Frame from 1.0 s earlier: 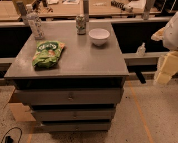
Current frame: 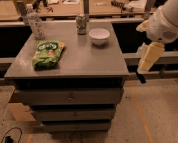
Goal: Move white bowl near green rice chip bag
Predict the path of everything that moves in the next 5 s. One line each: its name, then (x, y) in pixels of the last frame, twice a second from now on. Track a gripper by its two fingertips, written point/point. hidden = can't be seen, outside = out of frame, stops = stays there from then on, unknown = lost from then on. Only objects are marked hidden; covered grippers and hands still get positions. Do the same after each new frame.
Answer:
white bowl: (99, 37) (99, 37) (99, 37) (99, 37) (99, 37) (99, 37) (99, 36) (99, 35) (98, 35) (98, 35) (95, 35)
robot gripper: (141, 72)/(137, 29) (129, 60)/(128, 24) (125, 57)/(125, 23) (118, 49)/(118, 24) (112, 41)/(111, 27) (107, 36)/(106, 30) (104, 37)/(103, 32) (101, 38)/(101, 34) (98, 40)/(99, 35) (97, 39)/(98, 35) (95, 39)/(95, 35)

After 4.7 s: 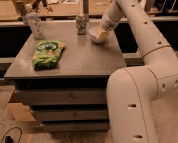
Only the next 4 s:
white bowl: (98, 35) (93, 35) (88, 36) (83, 37) (74, 39) (71, 43) (69, 44) stops
robot gripper: (97, 39)/(98, 35) (94, 39)/(94, 35) (91, 39)/(91, 35) (87, 40)/(86, 35) (79, 42)/(78, 37) (76, 47)/(74, 42) (73, 50)/(72, 45) (75, 52)/(71, 40) (83, 55)/(71, 22)

